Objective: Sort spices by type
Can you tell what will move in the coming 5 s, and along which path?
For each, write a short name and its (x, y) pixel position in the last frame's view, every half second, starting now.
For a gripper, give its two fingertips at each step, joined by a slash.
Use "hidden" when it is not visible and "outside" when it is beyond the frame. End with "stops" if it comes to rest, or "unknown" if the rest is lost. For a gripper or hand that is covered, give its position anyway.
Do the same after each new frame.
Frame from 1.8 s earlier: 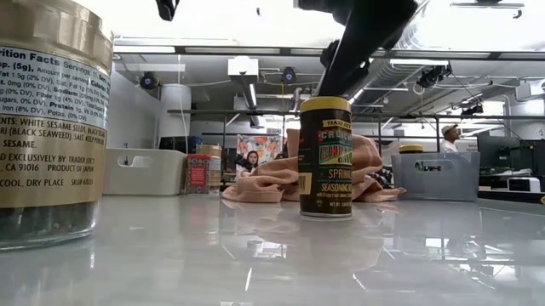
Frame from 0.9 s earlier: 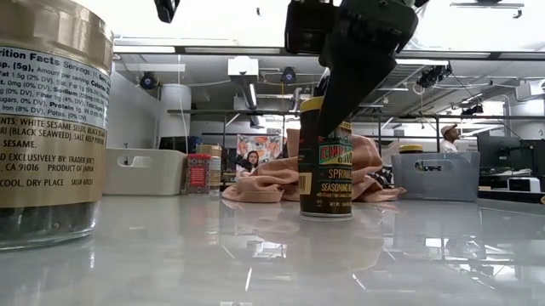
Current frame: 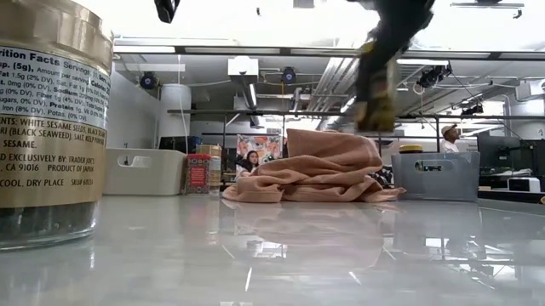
black seasoning can with yellow lid: (376, 89) (431, 104) (426, 146) (415, 162) (413, 164) (411, 166) stops
robot's right gripper: (365, 77)/(363, 86) (423, 80)/(437, 78) (403, 141)/(422, 143) (396, 158)/(416, 159) (394, 157)/(413, 158) (391, 156)/(409, 156) (391, 153)/(415, 151) (377, 116)/(397, 118) (365, 67)/(381, 83) outside/(375, 27) outside/(357, 26)

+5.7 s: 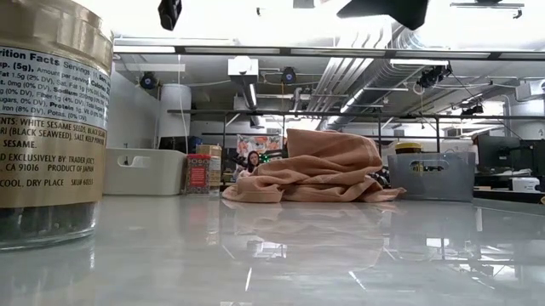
glass furikake jar with gold lid: (43, 124) (43, 124) (43, 124) (43, 124) (43, 124) (43, 124) (43, 124) (69, 129) (112, 89) hidden hidden
robot's left gripper: outside outside outside outside (122, 30)/outside (114, 60)/outside (127, 98)/outside (150, 108)/(68, 55) (155, 113)/(126, 95) outside outside
robot's right gripper: outside/(338, 18) outside/(350, 39) (350, 22)/(355, 63) (357, 36)/(362, 72) (366, 47)/(370, 79) (368, 50)/(371, 81) (367, 50)/(372, 81) (354, 52)/(368, 82) (348, 52)/(363, 80) (343, 53)/(360, 78) (343, 53)/(360, 78)

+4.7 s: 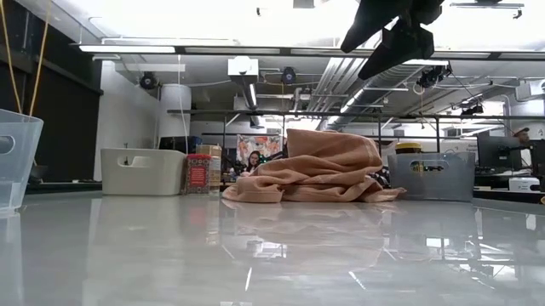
glass furikake jar with gold lid: (209, 169) (209, 169) (209, 169) (209, 169) (210, 169) (212, 169) (214, 169) (216, 113) (217, 69) hidden hidden
robot's left gripper: outside outside (8, 102)/outside (50, 35)/outside (184, 67)/(207, 62) (197, 148)/(221, 139) (204, 158)/(226, 154) (210, 157)/(224, 157) (202, 35)/(206, 25) outside outside
robot's right gripper: (343, 53)/(360, 78) (343, 53)/(360, 78) (343, 53)/(360, 78) (350, 57)/(363, 81) (330, 34)/(352, 61) (300, 16)/(324, 51) (301, 17)/(324, 52) (301, 17)/(325, 52) (310, 30)/(333, 61) (319, 39)/(340, 69) (320, 41)/(341, 70)

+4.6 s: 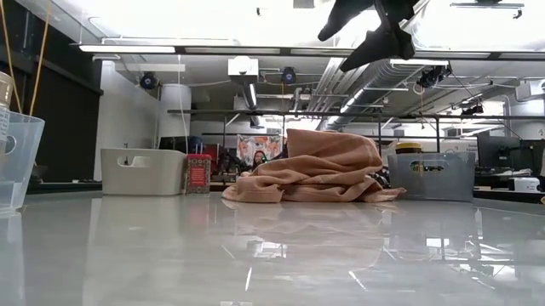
robot's left gripper: outside outside outside outside outside outside outside outside (186, 10)/(186, 10) (219, 21)/(219, 21) (228, 27)/(228, 27)
robot's right gripper: (320, 41)/(341, 70) (320, 41)/(341, 70) (321, 42)/(342, 70) (321, 42)/(342, 70) (321, 42)/(342, 70) (322, 43)/(342, 71) (322, 43)/(342, 71) (324, 44)/(343, 72) (350, 15)/(371, 40) outside outside

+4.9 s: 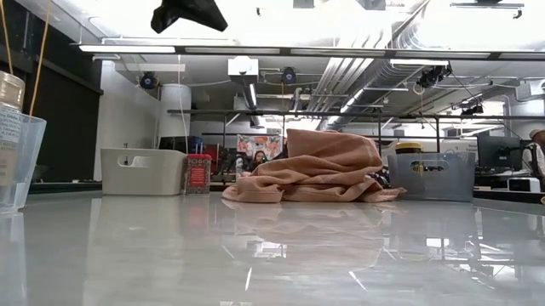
glass furikake jar with gold lid: hidden hidden hidden hidden hidden (236, 156) (210, 157) (199, 157) (199, 157) (199, 157) (209, 90)
mustard yellow cloth: hidden hidden (542, 198) (538, 197) (533, 195) stops
robot's left gripper: (226, 28)/(226, 28) (230, 23)/(230, 23) (230, 23)/(230, 23) (230, 23)/(230, 23) outside outside outside (228, 82)/(210, 60) (215, 105)/(200, 88) (216, 136)/(200, 130) (215, 74)/(207, 62)
robot's right gripper: outside outside outside outside (366, 115)/(366, 115) (216, 96)/(216, 96) (307, 19)/(307, 19) outside (389, 10)/(389, 10) (386, 20)/(386, 20) (385, 21)/(385, 21)

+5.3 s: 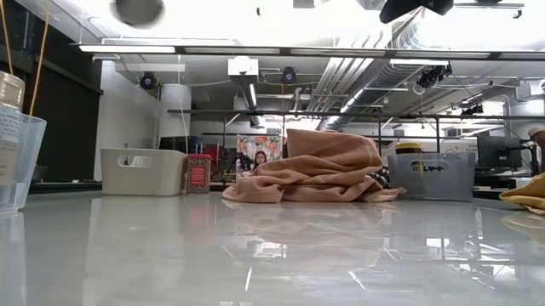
robot's left gripper: outside outside outside outside outside outside outside outside outside (256, 7)/outside (265, 10)/outside
robot's right gripper: (382, 22)/(382, 22) (377, 30)/(377, 30) (375, 34)/(375, 34) (376, 34)/(376, 34) (376, 34)/(376, 34) (376, 34)/(376, 34) (376, 34)/(376, 34) (376, 34)/(376, 34) (378, 35)/(378, 35) (381, 41)/(381, 41) (371, 37)/(371, 37)

